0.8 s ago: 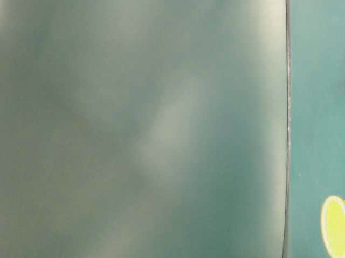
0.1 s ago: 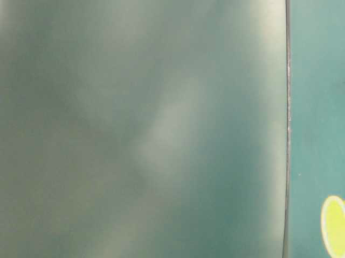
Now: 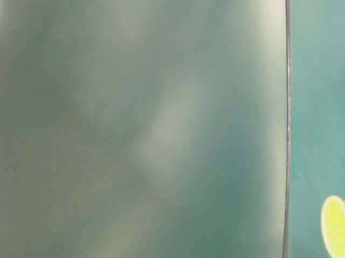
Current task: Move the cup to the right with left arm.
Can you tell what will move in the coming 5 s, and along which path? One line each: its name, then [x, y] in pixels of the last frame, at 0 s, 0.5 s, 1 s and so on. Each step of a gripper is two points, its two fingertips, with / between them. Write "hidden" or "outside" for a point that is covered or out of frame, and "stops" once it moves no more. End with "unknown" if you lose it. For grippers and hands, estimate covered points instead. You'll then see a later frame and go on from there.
yellow plastic cup: [335, 227] [335, 227] [335, 227] [335, 227] [335, 227] [335, 226] [335, 224] [332, 222] [320, 205] [306, 130] [302, 60]
black and white robot gripper: outside outside outside outside outside [344, 234]/[344, 250] [344, 217]/[344, 232] [341, 214]/[344, 226] [319, 198]/[337, 203] [304, 123]/[322, 120] [300, 54]/[316, 44]

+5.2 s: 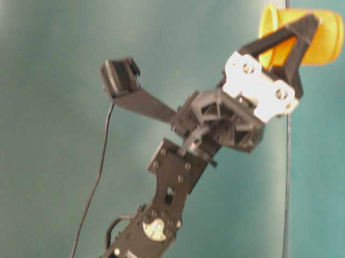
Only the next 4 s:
yellow plastic cup: [301, 37] [306, 6] hidden hidden hidden hidden hidden hidden hidden
black and white robot gripper: [300, 30]/[315, 18] [304, 0]/[320, 0] outside outside outside outside outside outside outside

